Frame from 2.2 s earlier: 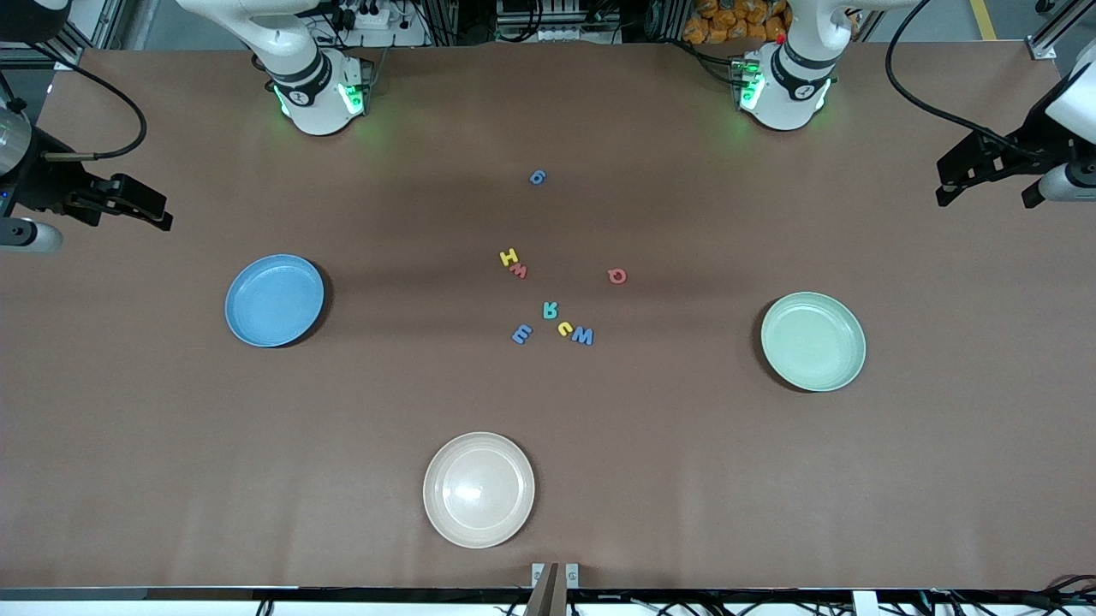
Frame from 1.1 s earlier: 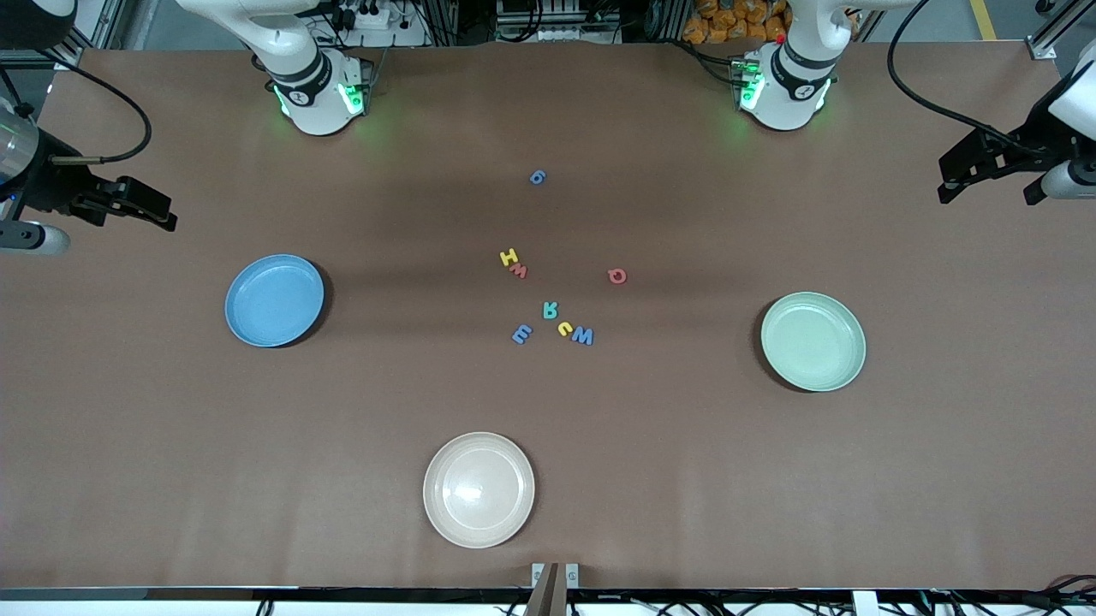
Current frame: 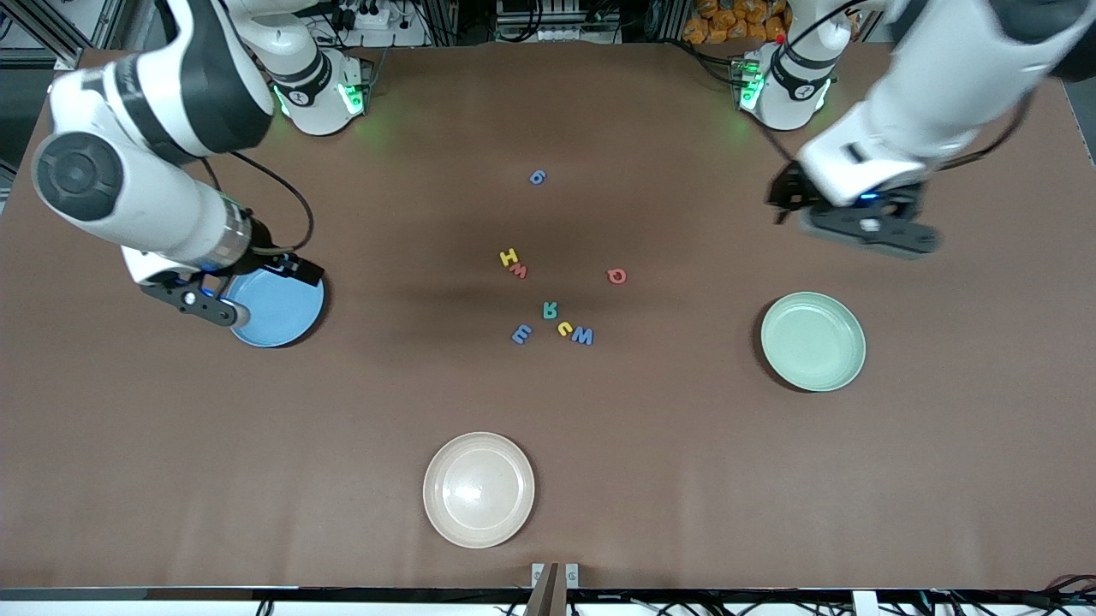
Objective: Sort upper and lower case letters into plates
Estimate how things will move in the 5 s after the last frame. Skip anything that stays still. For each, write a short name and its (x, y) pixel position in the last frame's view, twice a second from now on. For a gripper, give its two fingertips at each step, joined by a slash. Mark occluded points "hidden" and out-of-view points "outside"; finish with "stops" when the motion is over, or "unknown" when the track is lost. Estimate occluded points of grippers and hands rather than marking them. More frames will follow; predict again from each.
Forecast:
robot's left gripper: (777, 220)/(846, 237) (665, 219)/(724, 240) (628, 237)/(675, 258) (623, 250)/(665, 274) (606, 261)/(640, 289) (617, 254)/(645, 285) (615, 250)/(638, 285) (612, 252)/(632, 286) (611, 255)/(628, 286) stops
robot's right gripper: (264, 255)/(316, 277) (305, 264)/(353, 288) (321, 257)/(367, 282) (395, 239)/(440, 258) (435, 223)/(476, 242) (469, 191)/(508, 209) (490, 172)/(527, 190) (504, 173)/(540, 190) (510, 171)/(545, 187) stops

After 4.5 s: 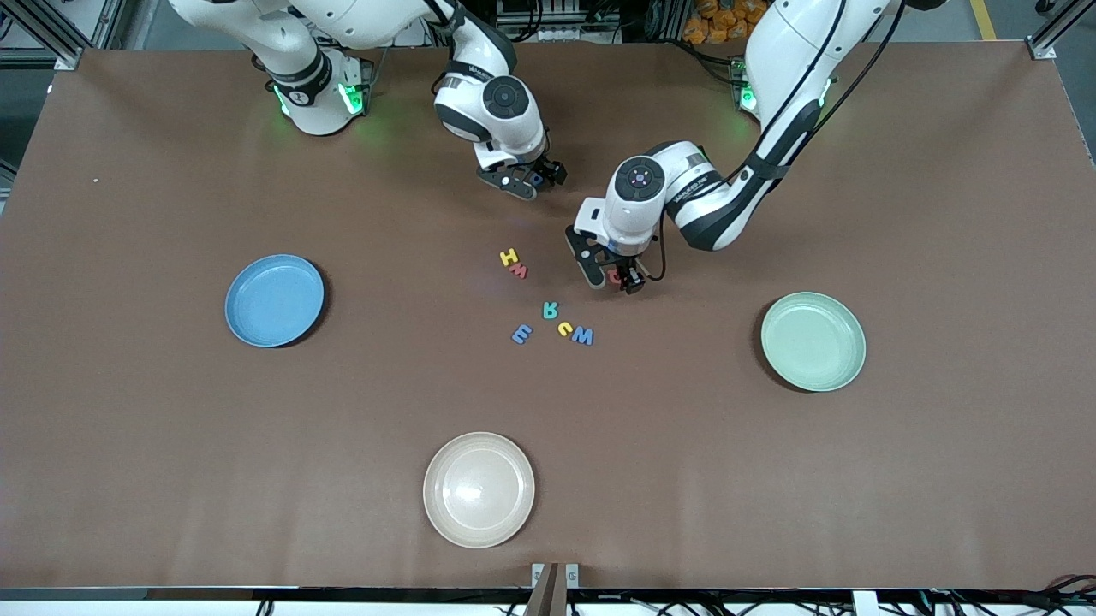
red letter Q: (616, 275) (616, 275) (616, 275) hidden hidden hidden hidden hidden (801, 346) stops
robot's left gripper: (608, 259)/(623, 287) (612, 263)/(625, 288) (614, 270)/(621, 284) (636, 289)/(645, 302) (742, 309)/(756, 322) (806, 326)/(821, 335) (802, 339)/(831, 352) (729, 335)/(774, 358) (610, 286)/(656, 304) (561, 271)/(603, 291) (576, 302)/(608, 333)
robot's right gripper: (517, 167)/(552, 182) (518, 170)/(552, 185) (520, 171)/(553, 186) (528, 175)/(551, 185) (536, 178)/(547, 183) (537, 181)/(547, 186) (513, 207)/(523, 212) (440, 263)/(450, 270) (353, 310)/(364, 316) (262, 314)/(274, 319) (244, 304)/(256, 309)

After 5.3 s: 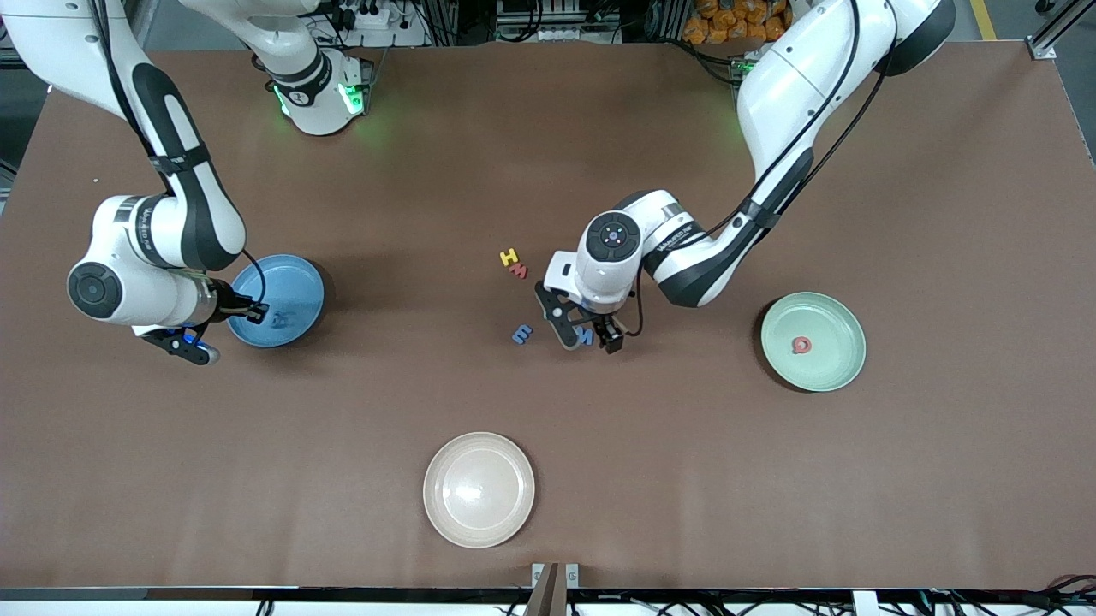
blue letter W: (582, 335) hidden hidden hidden hidden (582, 335) hidden hidden hidden hidden (829, 337)
robot's left gripper: (580, 305)/(603, 342) (582, 304)/(583, 346) (584, 311)/(578, 353) (583, 316)/(577, 352) (583, 324)/(580, 350) (581, 332)/(580, 347) (611, 339)/(612, 355) (672, 338)/(679, 354) (784, 347)/(797, 362) (828, 336)/(842, 347) (819, 325)/(851, 342)
robot's right gripper: (248, 302)/(264, 309) (230, 296)/(270, 314) (222, 300)/(264, 318) (238, 305)/(281, 322) (259, 309)/(302, 325) (326, 302)/(372, 309) (389, 281)/(434, 284) (449, 260)/(495, 255) (483, 265)/(526, 253) (495, 267)/(536, 255) (497, 272)/(537, 260)

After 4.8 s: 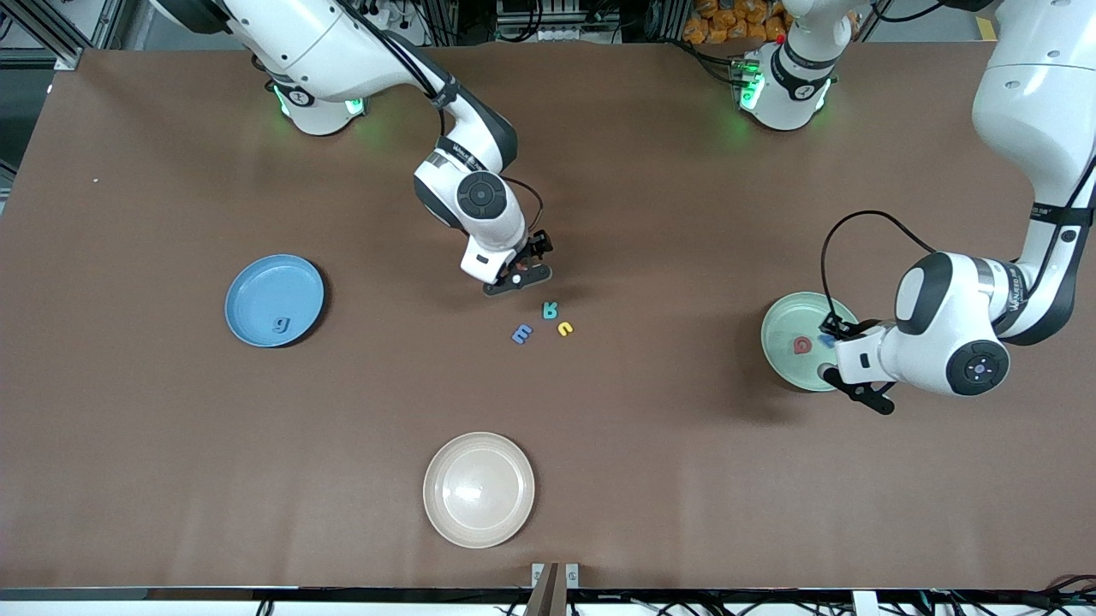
robot's left gripper: (826, 328)/(845, 339) (809, 320)/(855, 344) (749, 301)/(797, 327) (719, 290)/(768, 316) (706, 287)/(757, 313) (684, 280)/(733, 305) (667, 283)/(716, 307) (636, 288)/(685, 309) (580, 284)/(628, 298) (541, 282)/(586, 288) (526, 295)/(570, 296)
robot's right gripper: (497, 269)/(537, 256) (497, 275)/(537, 263) (499, 275)/(536, 265) (504, 275)/(531, 267) (512, 274)/(529, 269) (512, 275)/(529, 270) (509, 277)/(526, 274) (449, 305)/(467, 303) (319, 325)/(337, 321) (253, 330)/(270, 326) (264, 321)/(265, 321)

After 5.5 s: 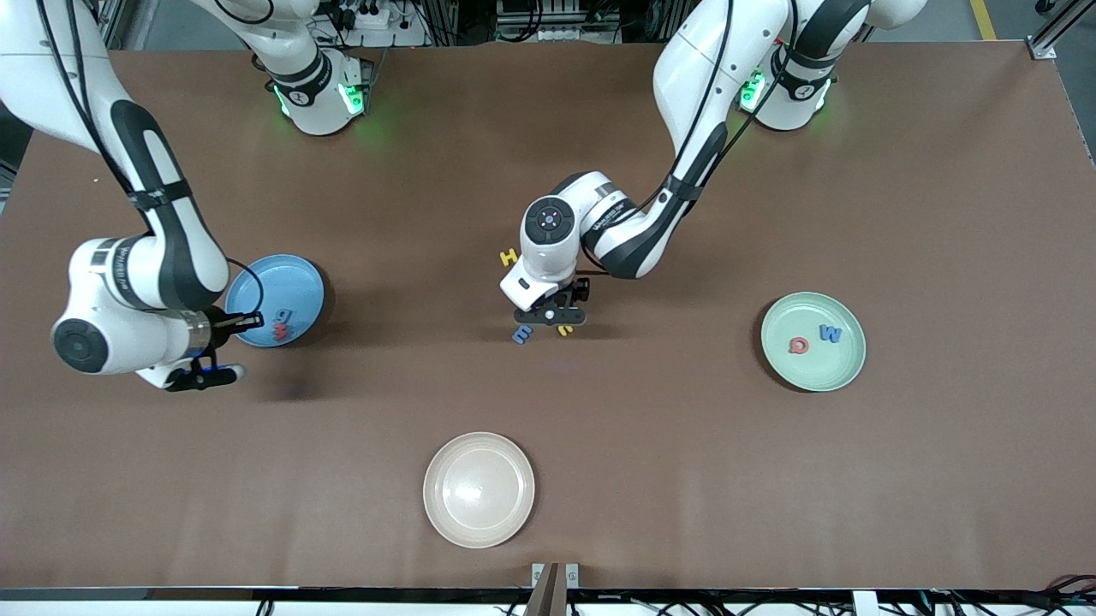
robot's left gripper: (531, 301)/(568, 301) (535, 302)/(567, 302) (544, 310)/(566, 310) (546, 316)/(559, 316) (605, 335)/(621, 335) (768, 351)/(784, 355) (795, 337)/(810, 340) (791, 344)/(836, 354) (802, 333)/(857, 349) (822, 299)/(884, 314) (836, 269)/(902, 278)
robot's right gripper: (251, 321)/(260, 319) (201, 326)/(244, 322) (238, 336)/(289, 337) (291, 344)/(342, 349) (334, 344)/(382, 353) (419, 332)/(464, 348) (480, 314)/(522, 333) (493, 325)/(527, 351) (496, 322)/(529, 347) (503, 318)/(537, 342) (506, 321)/(535, 342)

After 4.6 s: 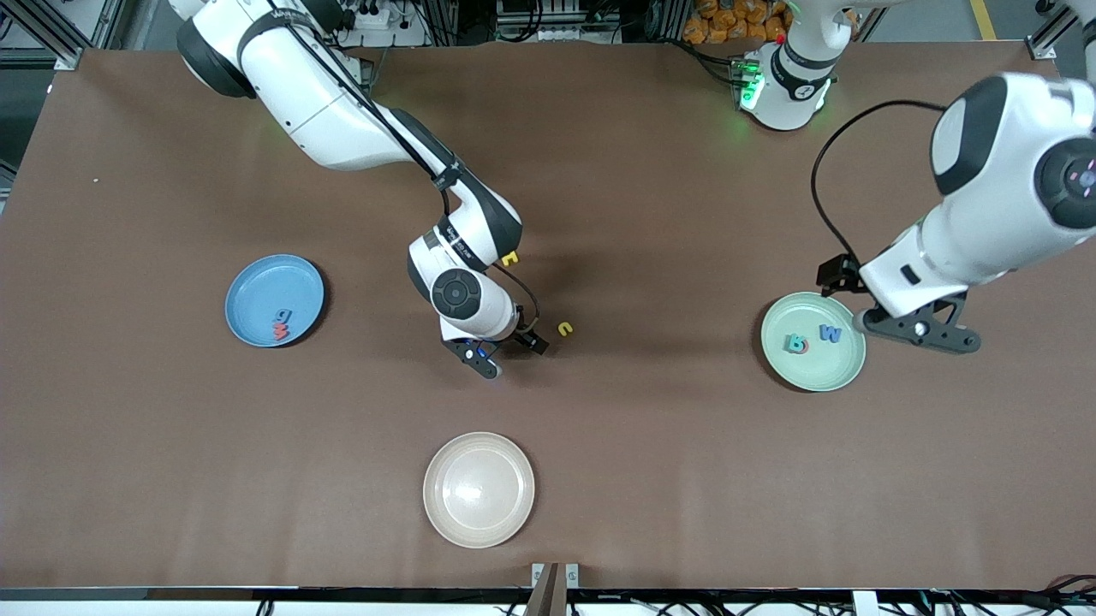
robot's left gripper: (827, 292)/(889, 306) (836, 265)/(901, 273) (842, 249)/(909, 254) (841, 247)/(907, 250) (832, 245)/(897, 249) (767, 239)/(829, 240) (635, 233)/(690, 227) (536, 232)/(583, 218) (505, 239)/(545, 223) (499, 259)/(538, 242) (493, 262)/(531, 247)
robot's right gripper: (503, 318)/(537, 343) (507, 321)/(534, 342) (514, 327)/(531, 339) (519, 330)/(529, 338) (514, 330)/(524, 338) (450, 335)/(461, 343) (348, 337)/(361, 343) (270, 322)/(283, 326) (255, 314)/(268, 317) (250, 309)/(275, 316) (234, 306)/(276, 317)

